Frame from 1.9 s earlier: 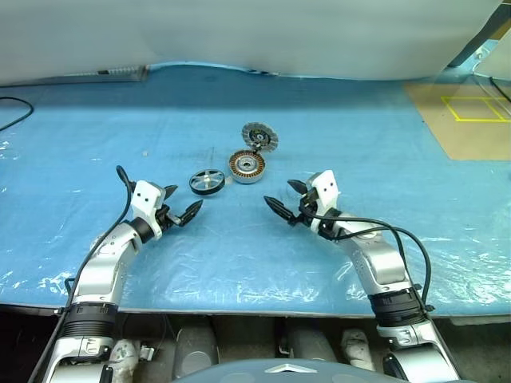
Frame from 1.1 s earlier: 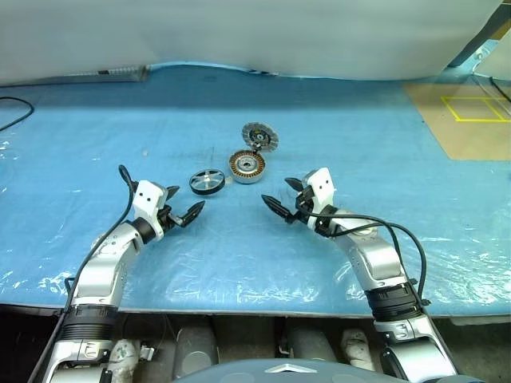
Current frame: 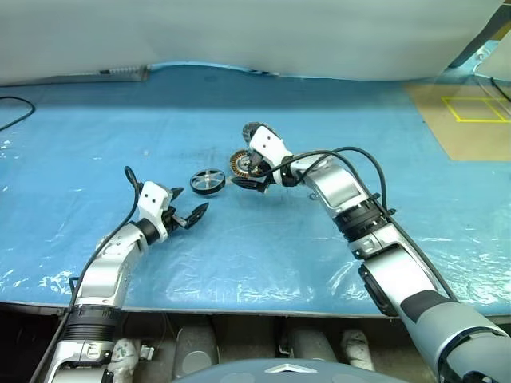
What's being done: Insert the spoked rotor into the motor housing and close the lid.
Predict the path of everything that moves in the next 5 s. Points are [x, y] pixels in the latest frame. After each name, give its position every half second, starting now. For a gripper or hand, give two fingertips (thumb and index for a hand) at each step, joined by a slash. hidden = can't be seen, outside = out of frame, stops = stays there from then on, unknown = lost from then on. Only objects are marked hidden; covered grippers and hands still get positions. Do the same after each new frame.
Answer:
motor housing with copper coils: [247, 167] [247, 167] [246, 168] [249, 178] [254, 200] [257, 208] stops
round silver motor lid: [259, 137] [259, 137] [258, 138] [261, 156] [268, 173] [272, 176] stops
left gripper: [184, 188]/[209, 203] [192, 191]/[216, 211] [197, 195]/[221, 215] [201, 202]/[224, 222] [204, 205]/[226, 225] [205, 205]/[227, 227] [207, 204]/[228, 226] [208, 203]/[229, 225] [208, 201]/[229, 224] [208, 204]/[229, 228] [211, 210]/[231, 234]
right gripper: [231, 180]/[248, 162] [233, 188]/[247, 169] [239, 186]/[247, 170] [245, 197]/[250, 181] [247, 219]/[255, 202] [252, 228]/[266, 208] [274, 214]/[290, 203] [295, 200]/[315, 197] [301, 202]/[312, 199] [288, 208]/[293, 201] [267, 205]/[270, 198]

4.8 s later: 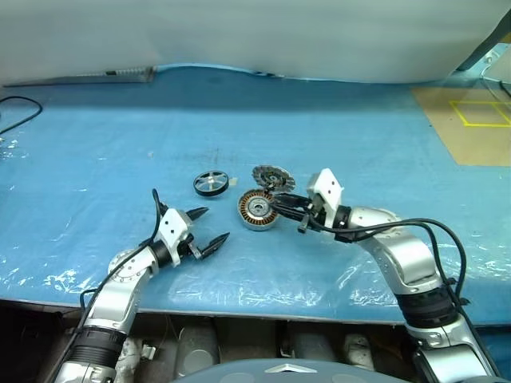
left gripper: [209, 208]/[230, 232] [212, 212]/[233, 236] [216, 215]/[236, 240] [217, 214]/[237, 240] [216, 213]/[236, 239] [216, 212]/[236, 238] [216, 211]/[237, 237] [217, 210]/[238, 236] [213, 204]/[235, 228] [187, 176]/[210, 193] [189, 170]/[208, 185]
right gripper: [270, 204]/[273, 197] [263, 205]/[267, 199] [255, 206]/[260, 201] [254, 206]/[261, 197] [261, 203]/[263, 200] [258, 207]/[261, 204] [253, 206]/[255, 203] [252, 208]/[255, 205] [255, 203]/[257, 201] [259, 202]/[260, 199] [260, 203]/[262, 200]

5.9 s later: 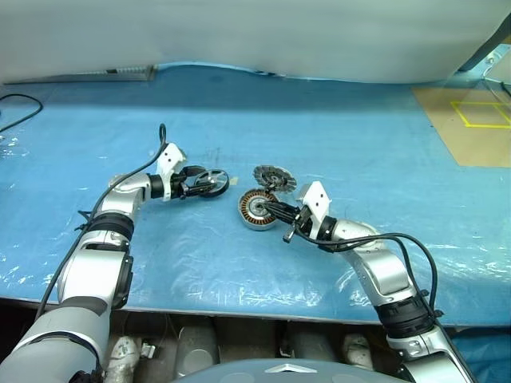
black spoked rotor: [211, 184] [211, 183] [211, 186] [213, 198] [247, 201] [255, 200] [256, 200] [261, 200] [266, 204] stops
round silver motor lid: [275, 178] [276, 178] [277, 179] [277, 179] [277, 179] [283, 180] [283, 180] [285, 180] [287, 179] [280, 180] [281, 179]
left gripper: [206, 169]/[216, 185] [208, 173]/[215, 185] [209, 179]/[214, 189] [211, 191]/[213, 202] [244, 191]/[245, 203] [254, 191]/[251, 202] [256, 191]/[252, 203] [260, 190]/[256, 205] [254, 189]/[251, 211] [242, 200]/[243, 209] [240, 215]/[241, 217]
right gripper: [262, 205]/[263, 203] [260, 205]/[261, 203] [262, 204]/[264, 202] [271, 201]/[273, 199] [285, 217]/[287, 214] [281, 226]/[282, 223] [279, 229]/[281, 226] [279, 230]/[280, 227] [283, 227]/[285, 224] [303, 205]/[305, 202] [299, 174]/[301, 172]

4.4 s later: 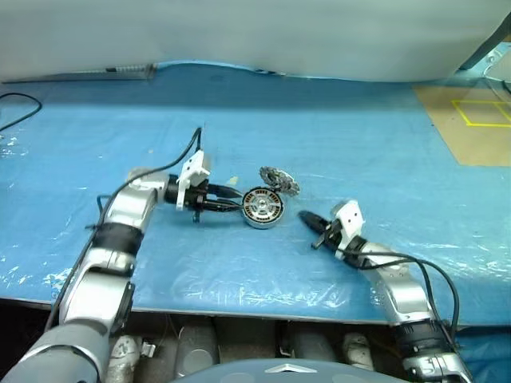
round silver motor lid: [279, 181] [281, 179] [275, 185] [263, 198] [259, 202] [258, 198] [279, 172] [278, 175] [276, 176] [265, 194] [260, 203]
left gripper: [243, 195]/[244, 207] [241, 213]/[241, 216] [239, 216]/[240, 219] [237, 215]/[239, 218] [236, 218]/[237, 221] [232, 223]/[234, 226] [232, 221]/[234, 224] [233, 219]/[235, 222] stops
right gripper: [299, 214]/[301, 211] [303, 178]/[305, 176] [282, 174]/[285, 172] [269, 190]/[272, 187] [276, 199]/[278, 197] [295, 207]/[296, 204] [299, 200]/[301, 198] [304, 194]/[307, 191] [285, 175]/[287, 172] [269, 184]/[271, 181] [263, 195]/[270, 190]
human hand: outside outside outside outside [409, 259]/[391, 243] [266, 217]/[237, 195] [292, 163]/[259, 155] [509, 241]/[495, 219] outside outside outside

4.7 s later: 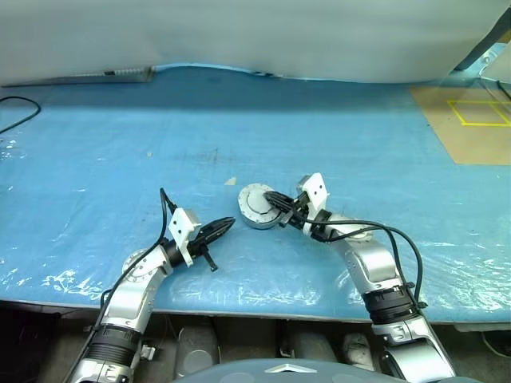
right gripper: [263, 194]/[266, 191] [262, 196]/[273, 189] [255, 201]/[274, 187] [245, 206]/[267, 188] [249, 207]/[266, 189] [249, 208]/[266, 189] [249, 209]/[265, 190] [247, 209]/[263, 189] [246, 208]/[262, 189] [245, 210]/[260, 188] [249, 208]/[264, 186]

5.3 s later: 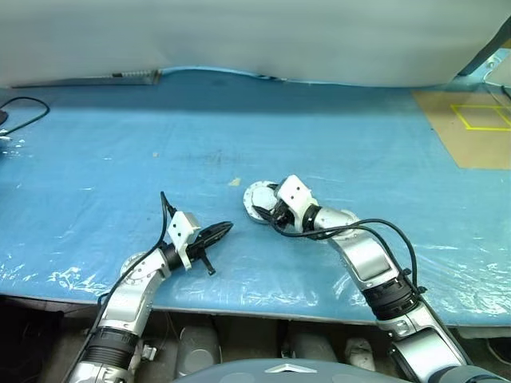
round silver motor lid: [264, 201] [266, 200] [267, 203] [267, 200] [269, 197] stops
right gripper: [252, 206]/[267, 185] [254, 203]/[270, 185] [256, 209]/[270, 188] [255, 203]/[271, 185] [256, 199]/[273, 183] [255, 199]/[271, 184] [255, 198]/[273, 182] [260, 193]/[278, 181] [261, 193]/[280, 183] [259, 196]/[277, 182] [257, 195]/[276, 181]

